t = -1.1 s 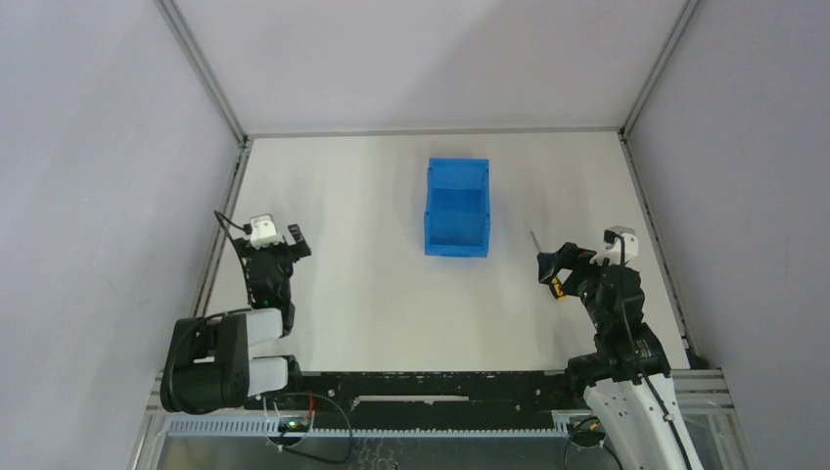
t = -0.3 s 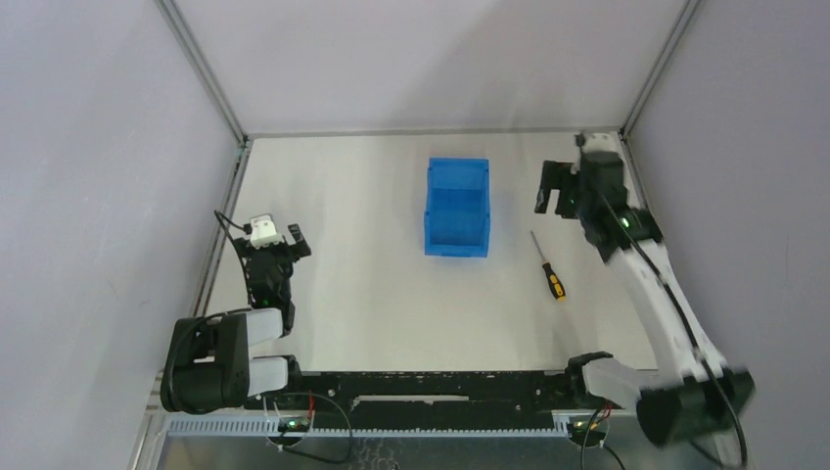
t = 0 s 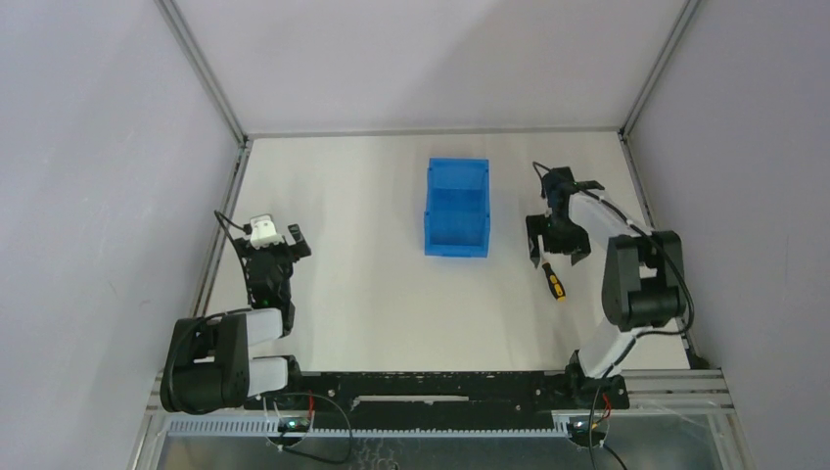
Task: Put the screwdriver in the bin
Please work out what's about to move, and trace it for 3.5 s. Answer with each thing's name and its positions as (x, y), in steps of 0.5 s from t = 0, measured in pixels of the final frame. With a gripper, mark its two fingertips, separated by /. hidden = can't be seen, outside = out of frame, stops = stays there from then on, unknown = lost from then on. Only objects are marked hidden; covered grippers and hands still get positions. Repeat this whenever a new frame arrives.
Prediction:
black and yellow screwdriver: (547, 267) (551, 261) (559, 243) (525, 209) (453, 206) (457, 219) stops
right gripper: (536, 266)/(573, 264) (542, 272)/(566, 271) (554, 253)/(565, 253) (520, 217)/(531, 216) (450, 212)/(462, 210) (453, 223)/(466, 222) (455, 213)/(474, 211) (469, 205)/(494, 204)

